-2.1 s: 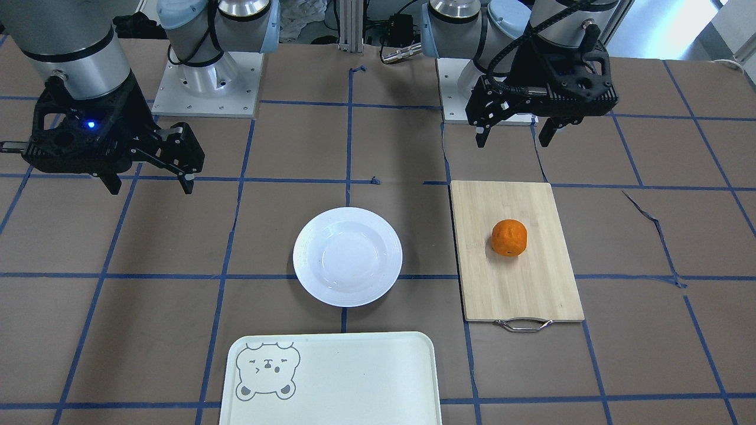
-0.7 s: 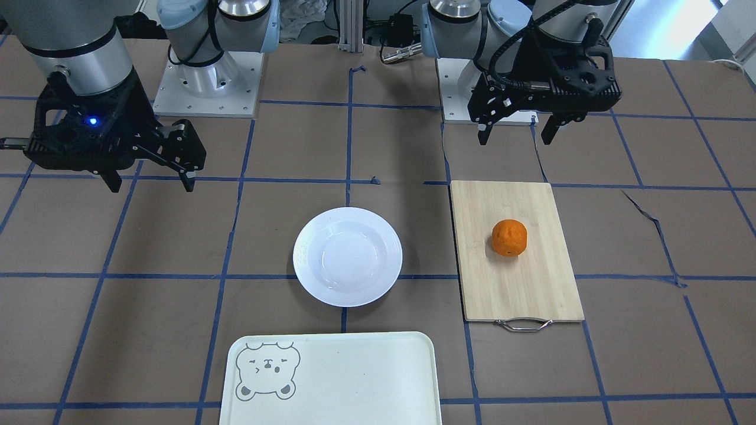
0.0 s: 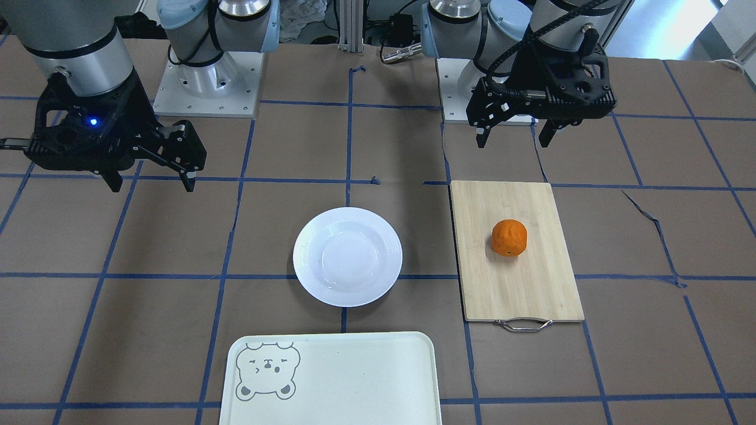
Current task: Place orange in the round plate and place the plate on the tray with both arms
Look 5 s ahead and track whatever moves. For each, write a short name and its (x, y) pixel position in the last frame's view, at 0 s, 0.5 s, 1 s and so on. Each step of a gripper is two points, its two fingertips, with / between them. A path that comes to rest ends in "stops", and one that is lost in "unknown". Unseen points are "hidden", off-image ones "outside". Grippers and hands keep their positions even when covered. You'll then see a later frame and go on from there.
orange: (509, 237) (509, 237) (509, 237) (509, 237) (509, 237) (509, 239) (508, 242) (508, 245) (444, 249) (370, 252) (353, 254)
robot's left gripper: (541, 141)/(483, 143) (541, 140)/(484, 142) (541, 138)/(485, 140) (536, 146)/(482, 149) (522, 184)/(476, 187) (532, 214)/(490, 215) (532, 237)/(491, 237) (527, 245)/(495, 246) (478, 249)/(444, 251) (385, 250)/(352, 255) (378, 255)/(341, 260)
robot's right gripper: (189, 187)/(122, 187) (191, 188)/(124, 188) (190, 189)/(124, 189) (189, 189)/(123, 189) (189, 189)/(123, 189) (190, 189)/(123, 188) (190, 188)/(125, 187) (191, 187)/(125, 187) (190, 187)/(125, 187) (189, 178)/(121, 178) (189, 160)/(123, 160)

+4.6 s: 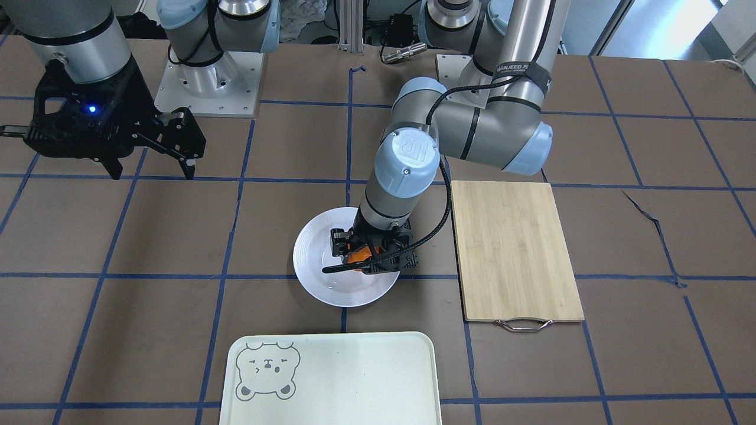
orange: (359, 253) (352, 255) (346, 256) (346, 256) (346, 256) (346, 256) (346, 256) (346, 262) (346, 269) (354, 305) (363, 341)
white round plate: (347, 256) (347, 256) (347, 256) (347, 256) (347, 256) (347, 256) (347, 256) (347, 259) (347, 262) (343, 300) (339, 337)
robot's left gripper: (380, 252)/(348, 256) (382, 254)/(340, 258) (448, 215)/(395, 218) (518, 157)/(459, 163) (529, 152)/(472, 158) (530, 165)/(473, 167) (539, 162)/(481, 164) stops
robot's right gripper: (189, 175)/(122, 175) (189, 161)/(123, 160) (209, 195)/(150, 196) (272, 242)/(226, 249) (307, 253)/(270, 262) (313, 254)/(277, 263) (316, 258)/(284, 264) (316, 259)/(303, 260) (317, 258)/(315, 258) (312, 272)/(309, 271) (304, 316)/(301, 316)

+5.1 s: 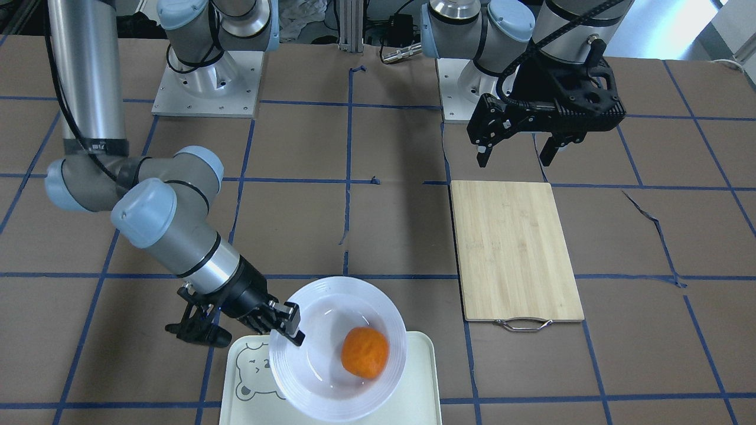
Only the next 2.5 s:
orange: (365, 352) (361, 375) (357, 398) (353, 418) stops
white round plate: (338, 348) (335, 368) (332, 388) (330, 405) stops
robot's right gripper: (301, 341)/(299, 341) (287, 397)/(285, 396) (288, 401)/(273, 395) (225, 375)/(189, 359) (172, 248)/(115, 238) (187, 163)/(123, 157)

